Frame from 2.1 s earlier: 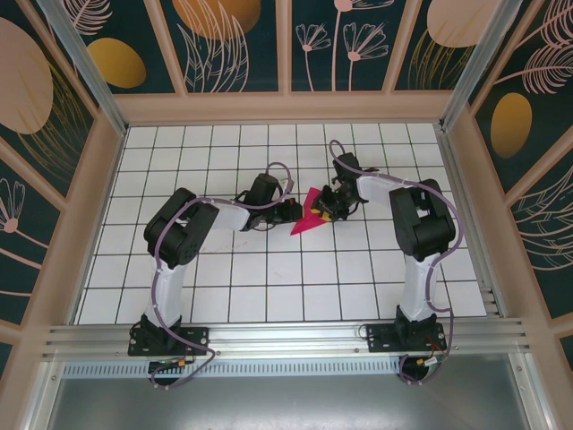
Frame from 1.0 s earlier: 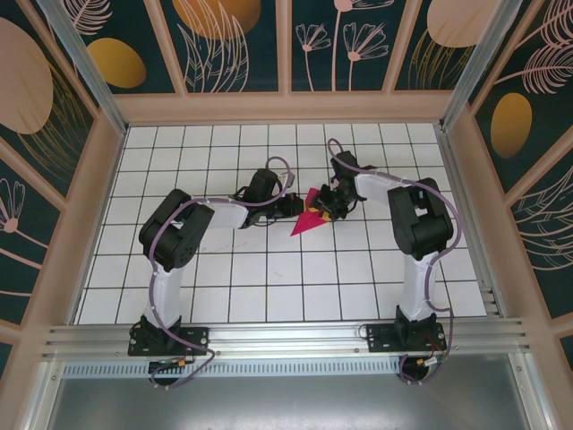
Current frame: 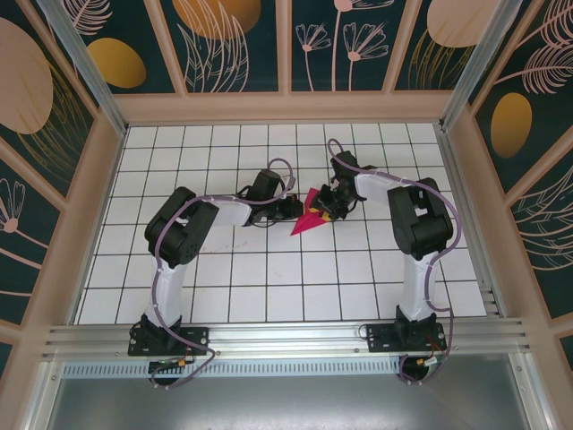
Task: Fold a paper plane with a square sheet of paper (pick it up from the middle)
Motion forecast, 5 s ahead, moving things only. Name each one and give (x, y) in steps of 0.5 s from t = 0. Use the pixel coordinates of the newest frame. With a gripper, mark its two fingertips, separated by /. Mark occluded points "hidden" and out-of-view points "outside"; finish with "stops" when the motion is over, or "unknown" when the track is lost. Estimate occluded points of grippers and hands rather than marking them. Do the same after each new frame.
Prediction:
robot's right gripper: (313, 214)/(321, 220) (313, 214)/(321, 220) (312, 202)/(320, 208) (313, 200)/(313, 200) (310, 211)/(311, 211) (311, 211)/(311, 212) (311, 211)/(311, 211) (311, 211)/(311, 211) (312, 209)/(312, 210) (314, 203)/(316, 204) (319, 202)/(326, 206)

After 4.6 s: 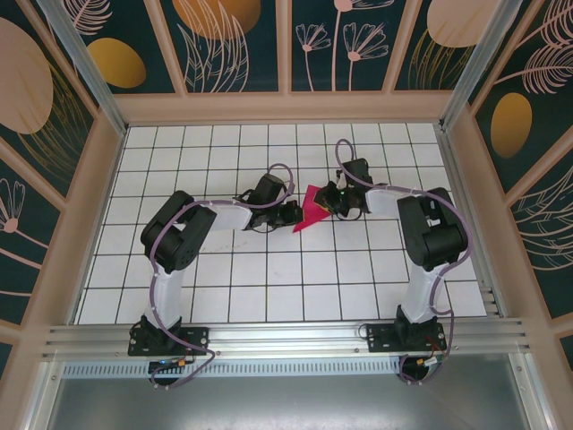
robot's left gripper: (301, 217)/(302, 217) (301, 217)/(302, 217) (300, 217)/(301, 217) (300, 217)/(301, 217) (304, 203)/(305, 203) (308, 200)/(308, 200) (307, 209)/(307, 209) (302, 208)/(303, 208) stops

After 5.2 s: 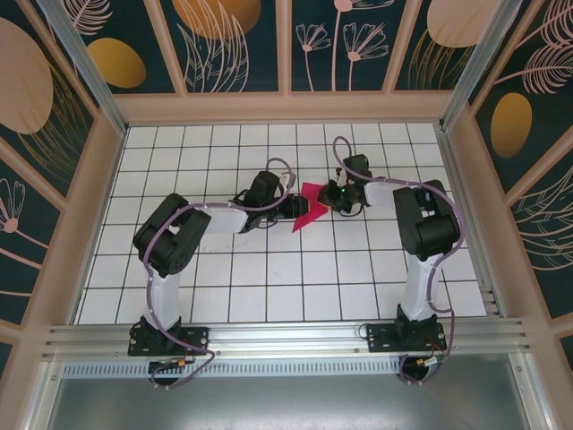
robot's right gripper: (319, 201)/(322, 203) (319, 201)/(322, 203) (318, 200)/(322, 203) (319, 200)/(322, 203) (319, 200)/(322, 203) (319, 200)/(323, 203) (317, 199)/(323, 203) (317, 199)/(326, 205) (321, 199)/(331, 204) (310, 212)/(317, 216) (307, 208)/(314, 213)

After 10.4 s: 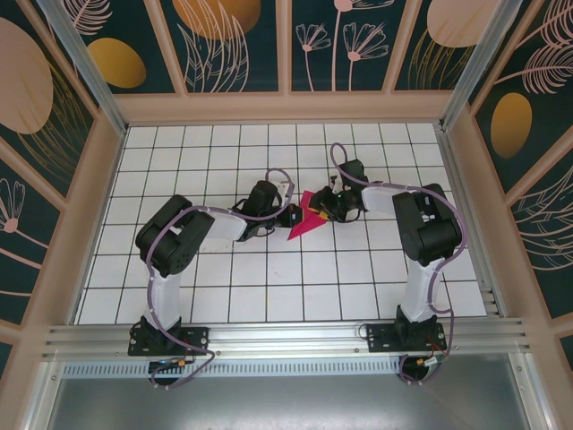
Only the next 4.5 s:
robot's right gripper: (311, 208)/(318, 214) (312, 210)/(318, 214) (312, 210)/(318, 214) (311, 208)/(317, 212) (312, 198)/(313, 198) (312, 207)/(313, 208) (320, 200)/(320, 201) (329, 195)/(329, 195) (313, 199)/(313, 200) (330, 188)/(330, 188)

